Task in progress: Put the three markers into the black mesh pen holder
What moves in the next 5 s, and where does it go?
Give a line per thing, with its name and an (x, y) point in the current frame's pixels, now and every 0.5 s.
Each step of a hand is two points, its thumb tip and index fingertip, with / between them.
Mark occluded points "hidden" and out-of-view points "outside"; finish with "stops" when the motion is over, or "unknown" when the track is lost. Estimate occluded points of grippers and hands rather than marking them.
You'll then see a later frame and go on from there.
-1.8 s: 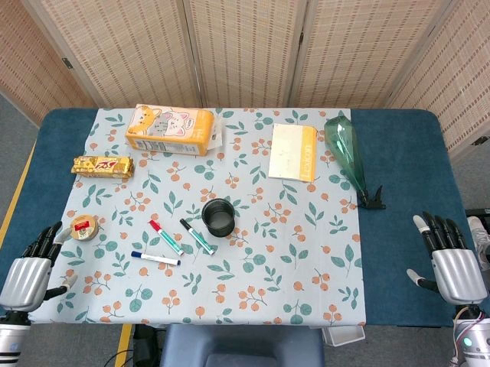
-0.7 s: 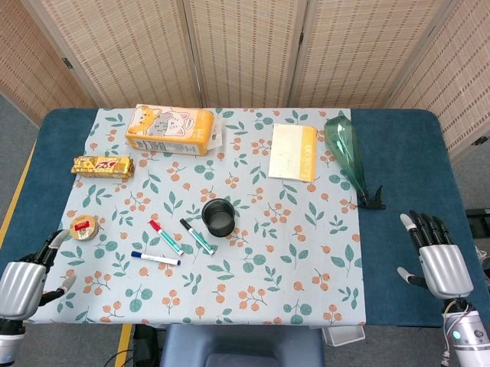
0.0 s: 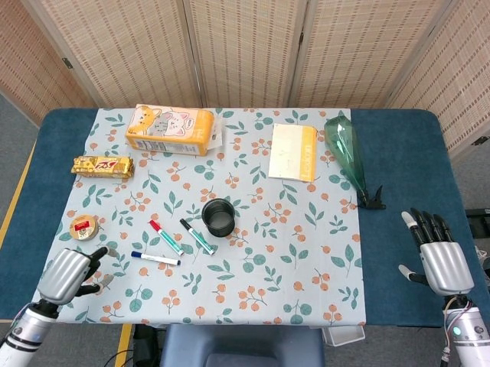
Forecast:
white marker with blue cap: (155, 258) (155, 258) (155, 258) (155, 258) (155, 257) (154, 256) (152, 255) (153, 237) (200, 215) (230, 205) (236, 207)
left robot hand: (111, 277)/(116, 255) (137, 271)/(143, 252) (158, 266)/(164, 250) (157, 264)/(162, 253) (157, 262)/(160, 254) (155, 260)/(157, 253) (152, 259)/(154, 251) (155, 243)/(154, 232) (203, 222)/(200, 208) (232, 212)/(229, 199) (240, 211)/(240, 199)
right robot hand: (400, 267)/(403, 213) (400, 268)/(401, 215) (398, 270)/(399, 216) (398, 271)/(398, 218) (398, 271)/(398, 218) (397, 271)/(397, 218) (397, 271)/(396, 218) (399, 271)/(400, 218) (399, 273)/(399, 219) (406, 275)/(408, 220) (409, 276)/(413, 221)

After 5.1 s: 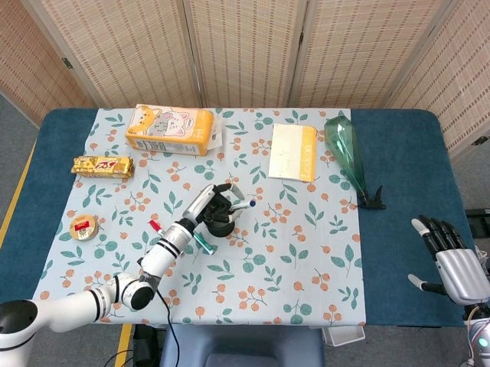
white marker with blue cap: (237, 207) (211, 216) stops
green marker with red cap: (166, 238) (166, 238) (166, 238) (166, 238) (166, 238) (166, 238) (166, 238) (167, 238) (166, 240) (153, 228) (150, 180)
left robot hand: (240, 211)/(242, 199) (219, 217)/(220, 178) (142, 252)/(147, 219) (151, 263)/(168, 238) (165, 258)/(186, 241) (168, 254)/(184, 240) (170, 252)/(183, 241) (174, 251)/(181, 242) (172, 254)/(179, 245) (159, 240)/(162, 229) (158, 183)/(150, 171)
right robot hand: (410, 276)/(413, 221) (405, 279)/(407, 224) (396, 285)/(392, 231) (394, 281)/(391, 228) (396, 278)/(393, 225) (396, 276)/(394, 223) (396, 274)/(394, 222) (397, 274)/(396, 220) (397, 274)/(397, 220) (396, 274)/(394, 221) (395, 276)/(393, 222)

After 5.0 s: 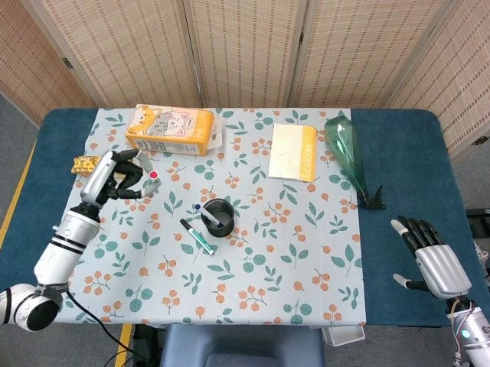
green marker with red cap: (150, 180) (212, 200) (220, 205) (223, 211) stops
left robot hand: (158, 183)/(150, 171) (217, 199)/(211, 185) (225, 203)/(220, 189) (226, 213)/(223, 199) (202, 240)/(206, 215) (176, 267)/(191, 242) (175, 267)/(194, 250) (194, 257)/(210, 244) (204, 253)/(215, 245) (207, 252)/(216, 244) (209, 252)/(217, 243)
right robot hand: (395, 276)/(393, 222) (399, 280)/(398, 225) (404, 281)/(404, 225) (405, 282)/(406, 226) (400, 285)/(399, 229) (395, 286)/(392, 232) (394, 283)/(390, 229) (395, 279)/(392, 224) (398, 278)/(396, 223) stops

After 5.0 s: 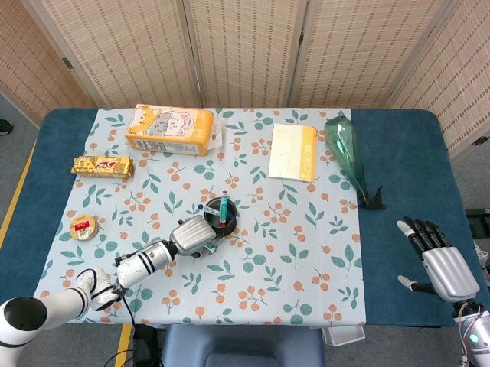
green marker with black cap: (196, 237) (197, 236) (196, 236) (181, 224) (172, 208) (206, 207) (225, 211) (229, 212) (228, 209) stops
left robot hand: (209, 252)/(217, 243) (207, 252)/(213, 243) (204, 253)/(210, 243) (189, 239)/(192, 226) (179, 214)/(175, 201) (211, 208)/(207, 195) (231, 209)/(227, 196) (236, 209)/(232, 198) (214, 226)/(216, 180) (107, 246)/(102, 192) (62, 274)/(58, 225)
right robot hand: (400, 278)/(399, 222) (399, 278)/(398, 222) (399, 279)/(398, 224) (398, 280)/(395, 225) (397, 280)/(394, 225) (399, 279)/(399, 223) (403, 278)/(405, 222) (407, 278)/(411, 222) (406, 279)/(408, 223) (409, 274)/(413, 220) (439, 263)/(460, 211)

